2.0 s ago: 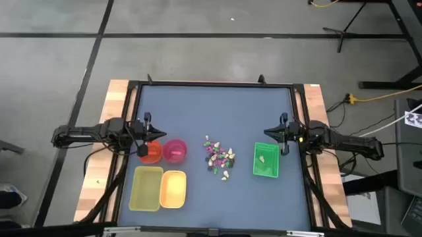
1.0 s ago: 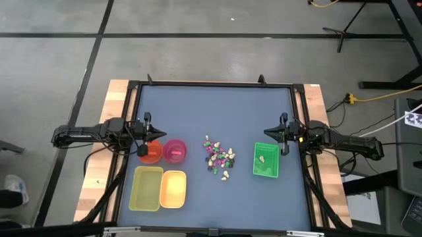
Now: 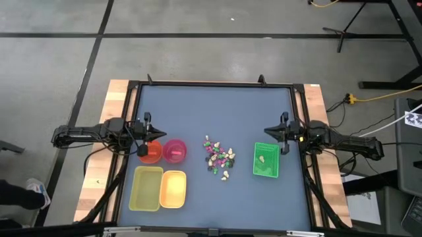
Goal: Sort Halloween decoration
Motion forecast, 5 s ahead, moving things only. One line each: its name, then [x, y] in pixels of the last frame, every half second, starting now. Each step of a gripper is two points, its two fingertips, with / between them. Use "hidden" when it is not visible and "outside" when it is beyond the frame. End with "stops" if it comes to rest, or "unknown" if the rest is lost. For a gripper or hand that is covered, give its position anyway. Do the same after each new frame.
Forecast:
robot's right gripper: [264, 131]/[264, 130] [274, 128]/[273, 124] [257, 128]/[257, 118] [232, 134]/[233, 124] [220, 140]/[219, 130] [217, 144]/[216, 135] [216, 148]/[214, 139] [216, 143]/[215, 137] stops

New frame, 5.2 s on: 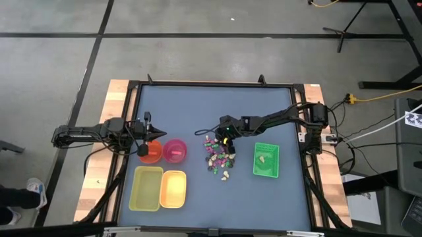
small white ghost figure: [216, 141] [216, 140] [217, 140] [220, 137] hidden hidden hidden hidden [271, 169] stops
robot's left gripper: [167, 134]/[167, 134] [167, 134]/[167, 134] [167, 134]/[167, 134] [167, 134]/[167, 134] [167, 134]/[167, 134] [167, 134]/[167, 134] [167, 134]/[167, 134] [163, 126]/[163, 127] [170, 117]/[170, 121] [202, 113]/[204, 119] [216, 129]/[216, 134]
robot's right gripper: [217, 143]/[216, 138] [216, 142]/[216, 139] [216, 141]/[216, 139] [224, 139]/[224, 136] [254, 149]/[253, 147] [268, 162]/[267, 158] [269, 163]/[267, 156] [264, 155]/[262, 147] [262, 148]/[261, 140] [253, 142]/[253, 133] [251, 140]/[250, 132]

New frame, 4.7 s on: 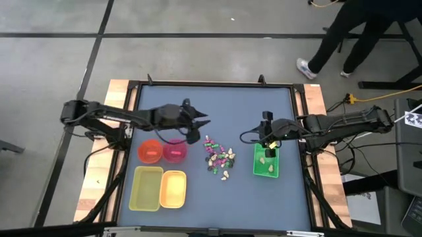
robot's left gripper: [210, 117]/[211, 122] [215, 134]/[215, 139] [211, 142]/[211, 146] [209, 143]/[209, 147] [208, 144]/[208, 147] [207, 145]/[208, 146] [209, 144]/[209, 145] [211, 141]/[211, 142] [187, 146]/[187, 148] [175, 149]/[175, 151] [175, 147]/[176, 150]

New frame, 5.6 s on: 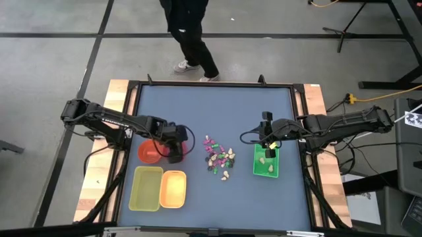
robot's left gripper: [183, 145]/[184, 151] [204, 143]/[204, 150] [219, 161]/[217, 169] [218, 170]/[218, 178] [213, 167]/[213, 175] [212, 166]/[212, 173] [211, 166]/[211, 173] [211, 167]/[211, 173] stops

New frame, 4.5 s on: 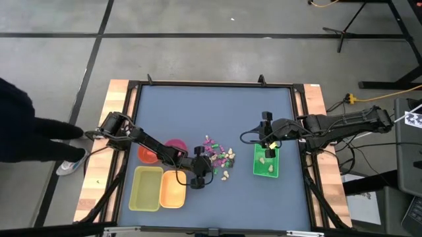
robot's left gripper: [212, 168]/[212, 172] [213, 168]/[213, 172] [213, 168]/[213, 173] [212, 167]/[212, 172] [212, 168]/[212, 171] [213, 169]/[213, 171] [215, 167]/[215, 169] [199, 177]/[198, 180] [173, 192]/[173, 195] [170, 187]/[170, 193] [176, 183]/[176, 190]
robot's right gripper: [251, 140]/[250, 132] [251, 141]/[250, 132] [251, 141]/[250, 132] [251, 141]/[250, 132] [251, 141]/[250, 132] [251, 141]/[250, 132] [251, 141]/[250, 132] [251, 140]/[250, 132] [251, 141]/[250, 132] [252, 137]/[252, 128] [257, 149]/[254, 140]

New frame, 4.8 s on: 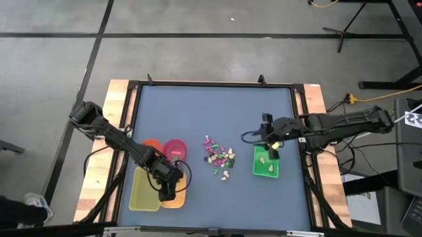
robot's left gripper: [172, 188]/[173, 194] [186, 178]/[186, 184] [211, 153]/[213, 160] [215, 165]/[216, 172] [215, 169]/[216, 176] [219, 168]/[220, 174] [215, 169]/[217, 175] stops

